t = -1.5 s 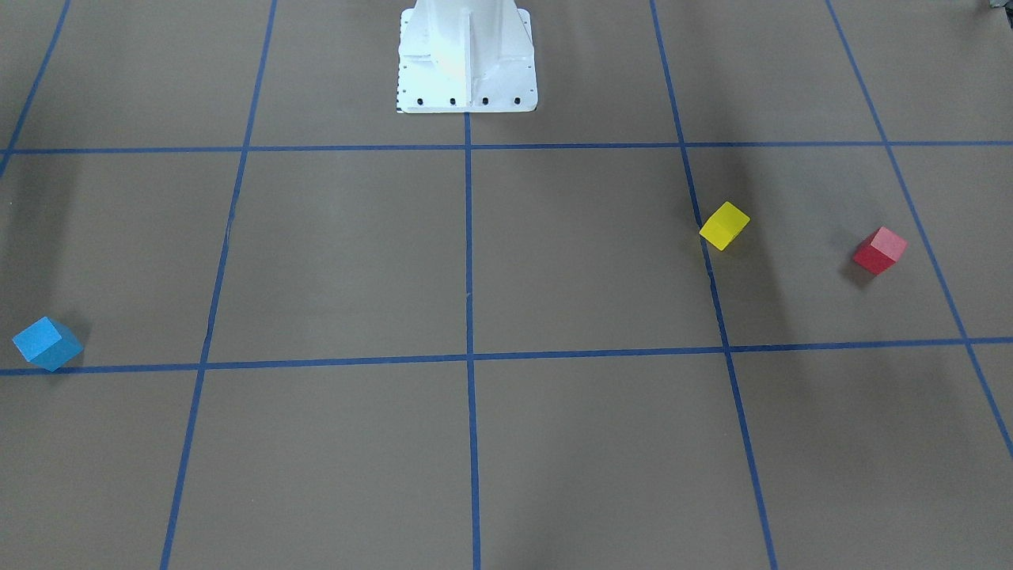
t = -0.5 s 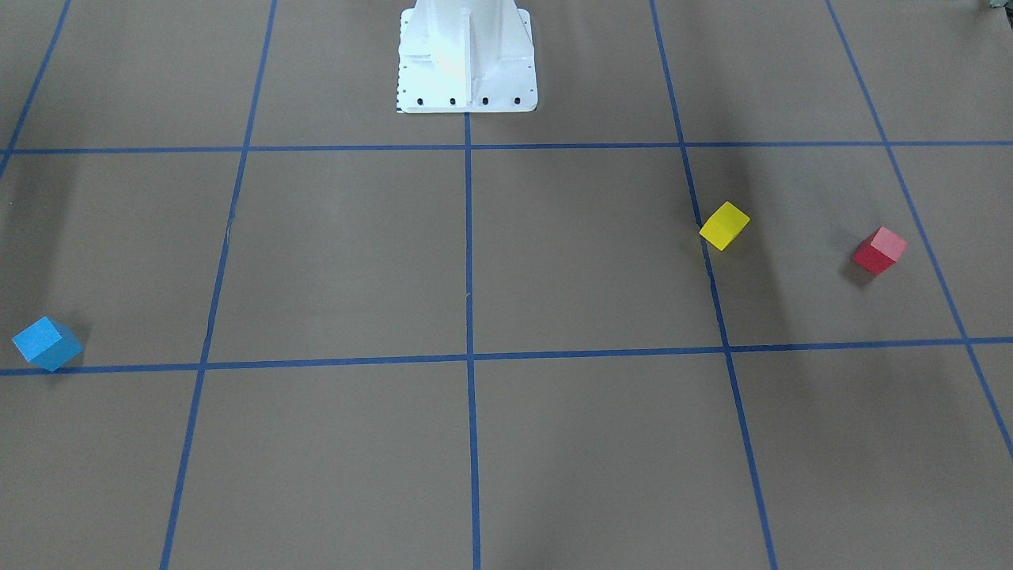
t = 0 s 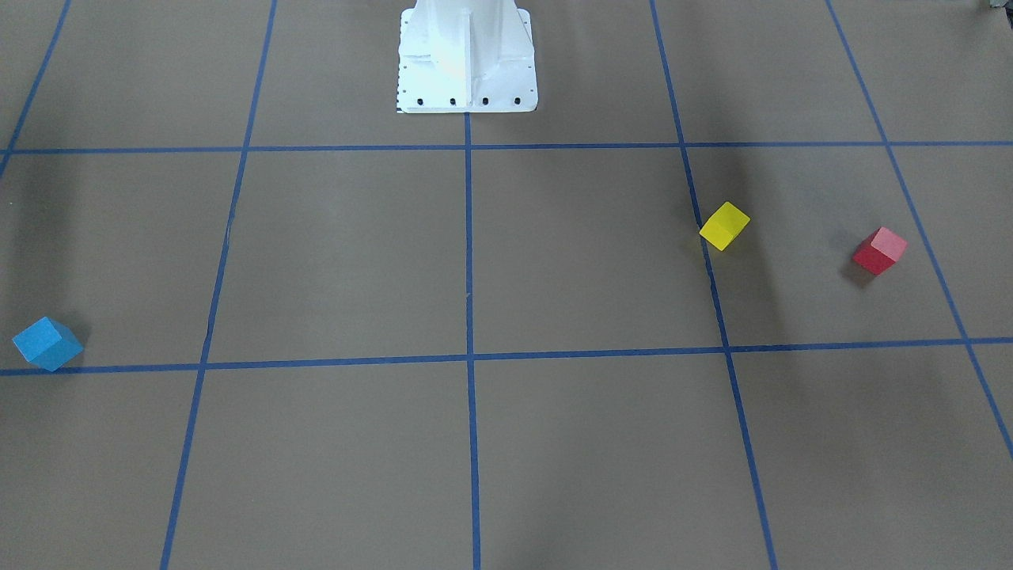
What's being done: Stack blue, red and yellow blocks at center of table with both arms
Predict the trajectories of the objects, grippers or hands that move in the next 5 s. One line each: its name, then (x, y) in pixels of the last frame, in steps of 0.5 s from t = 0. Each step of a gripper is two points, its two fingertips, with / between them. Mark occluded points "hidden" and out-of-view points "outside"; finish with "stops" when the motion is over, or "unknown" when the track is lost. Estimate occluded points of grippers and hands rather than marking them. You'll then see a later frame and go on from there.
blue block: (48, 344) (48, 344) (48, 344) (48, 344) (48, 344) (48, 344) (49, 344) (50, 345) (30, 346) (3, 348) (137, 335)
robot's right gripper: outside outside (39, 308)/outside (69, 322)/(4, 356) (74, 339)/(11, 377) (77, 337)/(18, 374) (88, 330)/(32, 366) (81, 325)/(26, 360) (63, 332)/(23, 357) (8, 336)/outside (57, 339)/(12, 358)

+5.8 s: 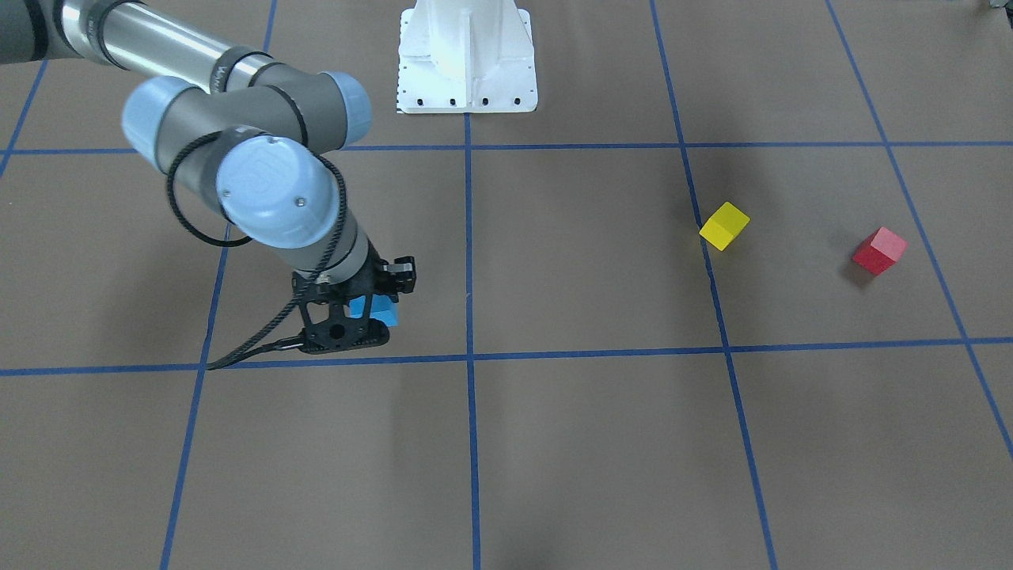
blue block: (374, 312) (422, 309) (466, 307) stops
robot's left gripper: outside outside outside outside outside outside outside/(979, 242) (954, 265)/(894, 248) (947, 272)/(890, 248) (924, 262)/(872, 237) (909, 261)/(859, 237)
robot's right gripper: (393, 297)/(355, 303) (461, 311)/(426, 313) (484, 303)/(450, 305) (490, 298)/(457, 301) (492, 302)/(442, 307) (469, 305)/(407, 309) (323, 333)/(253, 343) (189, 348)/(113, 365) (164, 350)/(88, 368) stops

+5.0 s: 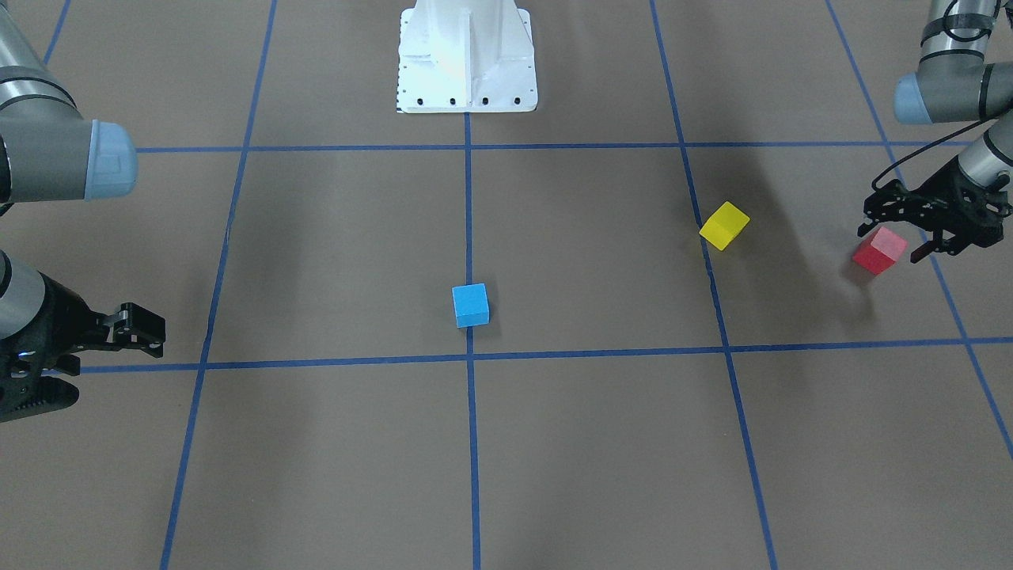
red block: (880, 250) (880, 250) (880, 250) (881, 253) (872, 251) (832, 234) (793, 218) (735, 211) (635, 229) (534, 246) (487, 262)
robot's left gripper: (909, 260)/(860, 236) (909, 262)/(860, 239) (909, 261)/(861, 239) (909, 258)/(862, 237) (895, 256)/(867, 243) (877, 240)/(849, 225) (850, 208)/(817, 196) (734, 195)/(695, 188) (577, 207)/(538, 205) (521, 243)/(484, 242) (497, 265)/(461, 267)
robot's right gripper: (158, 350)/(81, 367) (160, 350)/(84, 367) (164, 348)/(88, 364) (164, 345)/(88, 362) (163, 344)/(87, 360) (162, 344)/(86, 360) (147, 346)/(70, 362) (89, 349)/(9, 365) outside outside outside

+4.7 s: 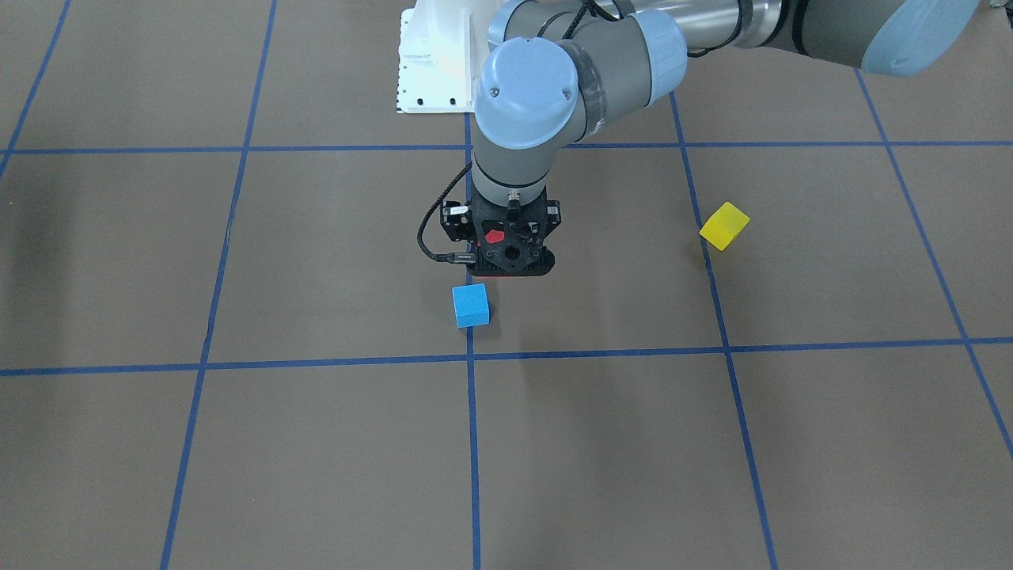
red block: (495, 253) (482, 267) (469, 281) (468, 285) (468, 286) stops
robot's left gripper: (510, 250)/(473, 251) (491, 271)/(456, 273) (482, 279)/(447, 282) (481, 278)/(446, 281) (484, 280)/(451, 283) (486, 282)/(452, 286) (487, 284)/(453, 288) (499, 280)/(440, 286) (516, 275)/(452, 278) (663, 238)/(600, 228) (734, 229)/(677, 209)

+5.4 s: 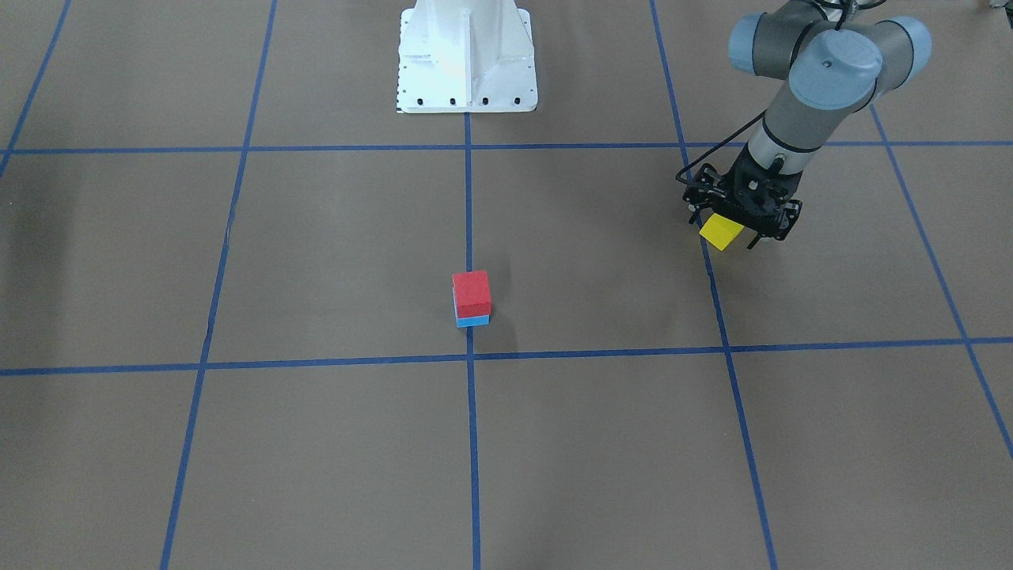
yellow block: (725, 225) (725, 225) (725, 225) (725, 225) (725, 226) (727, 229) (689, 221) (627, 208) (565, 194) (518, 214) (479, 248)
robot's left gripper: (746, 246)/(693, 223) (748, 245)/(696, 223) (738, 243)/(689, 221) (742, 246)/(693, 225) (750, 245)/(701, 225) (753, 239)/(709, 221) (737, 232)/(709, 222) (709, 196)/(677, 188) (615, 180)/(578, 178) (515, 223)/(476, 225) (496, 246)/(458, 249)

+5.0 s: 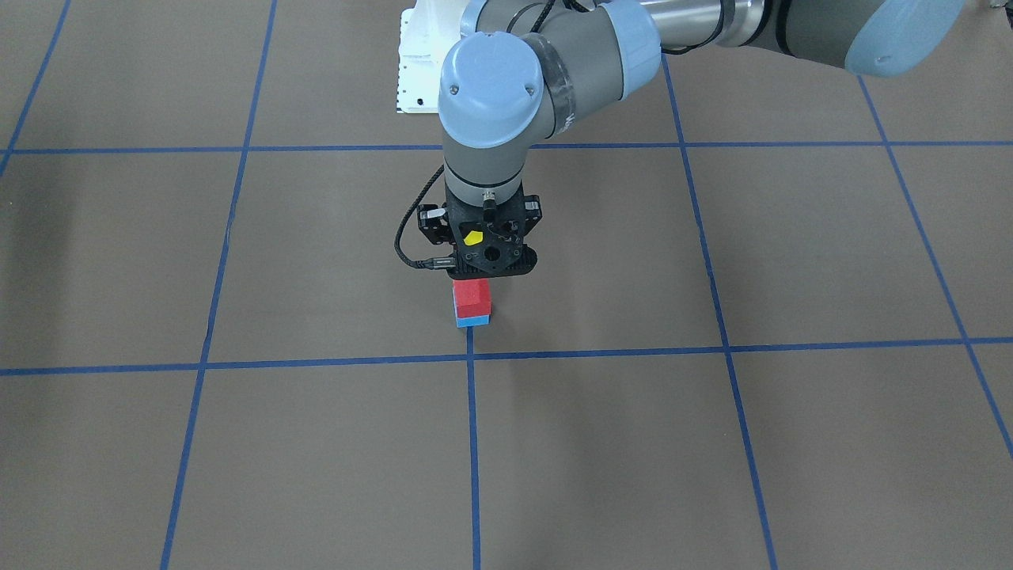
yellow block: (480, 247) (468, 263) (468, 270) (470, 276) stops
robot's left gripper: (497, 245)/(460, 248) (485, 258)/(448, 262) (484, 266)/(448, 270) (488, 271)/(452, 275) (489, 279)/(453, 283) (489, 280)/(454, 283) (491, 280)/(455, 282) (491, 279)/(455, 282) (492, 279)/(455, 282) (503, 274)/(441, 278) (532, 263)/(464, 263)

